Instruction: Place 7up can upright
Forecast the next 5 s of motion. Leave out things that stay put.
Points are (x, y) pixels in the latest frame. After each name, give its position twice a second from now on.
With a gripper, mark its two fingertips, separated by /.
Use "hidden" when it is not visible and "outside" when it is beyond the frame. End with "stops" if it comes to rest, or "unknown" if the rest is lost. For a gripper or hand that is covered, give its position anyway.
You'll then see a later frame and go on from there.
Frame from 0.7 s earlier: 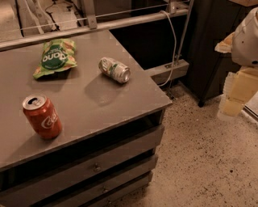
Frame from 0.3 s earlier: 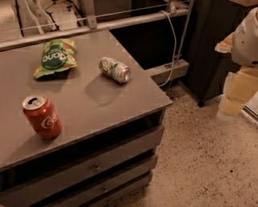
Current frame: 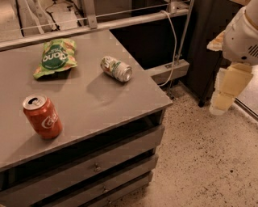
white and green 7up can: (117, 69) (116, 70) (115, 70) (115, 70) (115, 70) (115, 70) (115, 70) (115, 70) (117, 68) (119, 67) (121, 65)
robot gripper with yellow fingers: (216, 112)/(209, 47) (171, 92)/(171, 39) (140, 82)/(149, 36) (116, 75)/(135, 36) (105, 70)/(130, 38) (100, 66)/(131, 40) (94, 67)/(128, 44) (90, 70)/(121, 50) (96, 69)/(116, 54) (102, 66)/(114, 55) (104, 62)/(115, 51)

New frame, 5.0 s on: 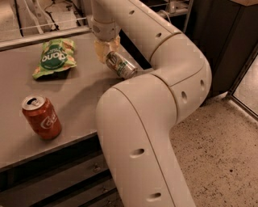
white and green 7up can: (121, 65) (122, 58) (125, 58) (128, 61) (123, 55) (114, 48) (105, 42) (107, 50) (110, 58) (115, 65) (117, 69)
robot gripper with yellow fingers: (104, 62)/(115, 51) (104, 52)/(115, 42) (107, 49)/(117, 39) (110, 50)/(118, 39) (106, 42)/(112, 33) (101, 33)/(105, 24) (96, 26)/(101, 17) (100, 36)/(104, 26) (104, 45)/(106, 35) (108, 52)/(110, 41) (112, 56)/(113, 44)

